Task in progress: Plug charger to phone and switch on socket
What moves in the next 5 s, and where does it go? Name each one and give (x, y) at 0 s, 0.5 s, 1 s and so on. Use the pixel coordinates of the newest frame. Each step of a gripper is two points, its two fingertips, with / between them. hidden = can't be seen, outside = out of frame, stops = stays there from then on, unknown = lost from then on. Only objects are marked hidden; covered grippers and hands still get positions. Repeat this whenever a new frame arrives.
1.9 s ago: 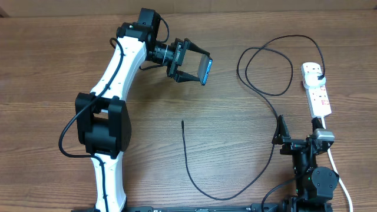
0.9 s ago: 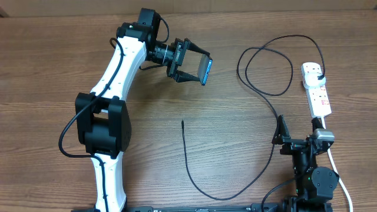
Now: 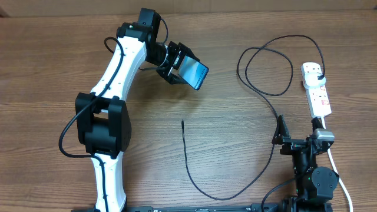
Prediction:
Galaxy smartphone with blue screen: (192, 72) (185, 76) (182, 77) (181, 79) (180, 79) (180, 79) (180, 79) (181, 79) (188, 81) (198, 85) (209, 88)
robot's left gripper: (187, 80)/(197, 61) (177, 82)/(189, 65) (174, 84)/(186, 68) (172, 84)/(185, 68) (172, 84)/(185, 68) (172, 84)/(185, 68) (172, 85)/(185, 68) (173, 85)/(184, 68) (176, 86)/(187, 69) (186, 91)/(197, 74) (201, 95)/(212, 78)
robot's right gripper: (282, 117)/(313, 118) (282, 117)/(313, 118) (285, 114)/(318, 115) (279, 114)/(310, 111) (283, 113)/(312, 112) (272, 92)/(296, 96) (246, 91)/(259, 97) (244, 89)/(255, 96) (230, 91)/(244, 95) (221, 92)/(237, 96) (221, 92)/(238, 96)

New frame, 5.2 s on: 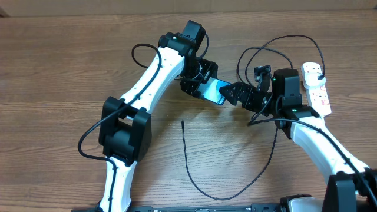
Galaxy smartphone with blue screen: (212, 90) (215, 91) (219, 93) (223, 95) stops
robot's left gripper: (204, 96)/(215, 79) (208, 97)/(218, 79) (216, 100)/(226, 82) stops
robot's right gripper: (221, 91)/(238, 97) (222, 88)/(238, 97) (222, 89)/(236, 97) (220, 92)/(233, 98) (221, 94)/(230, 98) (223, 94)/(228, 96) stops

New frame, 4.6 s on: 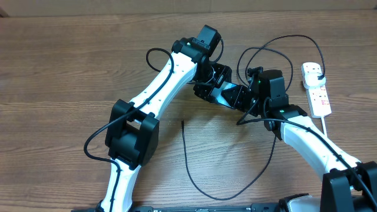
Galaxy smartphone with blue screen: (223, 94) (223, 94) (223, 94) (223, 94) (228, 92) (232, 91) (237, 89) (233, 70) (228, 58) (227, 56) (229, 54)
robot's left gripper: (218, 101)/(229, 83) (218, 101)/(228, 83) (217, 100)/(228, 83) (217, 100)/(228, 82) (216, 102)/(229, 81) (214, 102)/(229, 78) (181, 79)/(196, 52) (178, 64)/(197, 38) (183, 56)/(201, 29) (202, 48)/(224, 23) (206, 47)/(228, 22)
robot's right gripper: (223, 94)/(225, 95) (223, 94)/(225, 95) (224, 95)/(225, 96) (224, 95)/(225, 95) (225, 95)/(225, 95) (225, 96)/(225, 96) (239, 90)/(239, 90) (237, 71)/(237, 72) (233, 61)/(233, 61) (233, 59)/(233, 59) (235, 57)/(235, 57)

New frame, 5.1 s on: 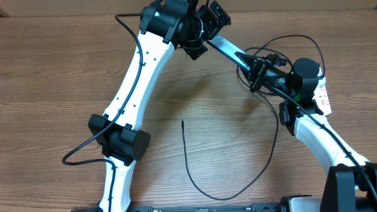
Galaxy smartphone with blue screen: (229, 54) (233, 49) (231, 49) (229, 49) (227, 51) (227, 51) (228, 51) (229, 50) (230, 49) (231, 48) (234, 47)
robot's left gripper: (206, 48)/(228, 22) (213, 54)/(231, 25) (215, 53)/(229, 26) (211, 55)/(226, 29) (210, 50)/(224, 29) (212, 47)/(221, 32) (214, 43)/(219, 36) (216, 42)/(219, 36) (217, 40)/(221, 33) (219, 37)/(224, 30) (226, 33)/(229, 30)

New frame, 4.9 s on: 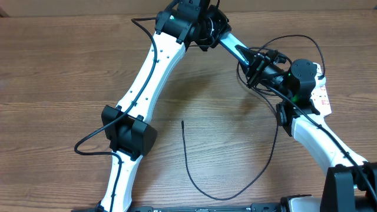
Galaxy smartphone with blue screen: (233, 47) (235, 45) (236, 45) (236, 48) (238, 48) (238, 48) (238, 48) (225, 44) (208, 38) (183, 34) (173, 49)
robot's left gripper: (224, 35)/(229, 29) (229, 31)/(231, 28) (229, 30)/(231, 28) (229, 32)/(232, 29) (230, 31)/(231, 30) (230, 31)/(230, 31) (230, 31)/(230, 31) (226, 29)/(227, 29) (215, 26)/(216, 25) (181, 12)/(182, 12) (182, 27)/(183, 27)
robot's right gripper: (235, 50)/(235, 50) (237, 47)/(237, 48) (238, 47)/(237, 47) (238, 43)/(231, 56) (238, 43)/(231, 56) (238, 43)/(231, 56) (238, 43)/(231, 56) (238, 42)/(230, 57) (240, 38)/(228, 60) (239, 38)/(226, 66) (225, 64)/(228, 84)

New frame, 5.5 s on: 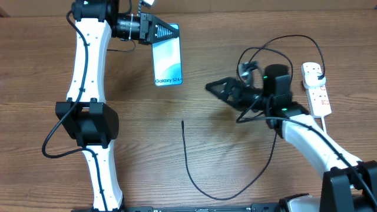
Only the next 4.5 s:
Galaxy smartphone with blue screen: (167, 55) (143, 48) stops
robot's left gripper: (177, 32)/(177, 32) (150, 25)/(150, 24) stops
robot's right gripper: (206, 89)/(218, 96) (185, 121)/(208, 119) (182, 133)/(207, 127) (177, 139)/(202, 131) (181, 141)/(207, 135) (180, 140)/(205, 134) (178, 133)/(202, 129) (184, 132)/(197, 130) (187, 132)/(194, 131) (185, 131)/(192, 129)

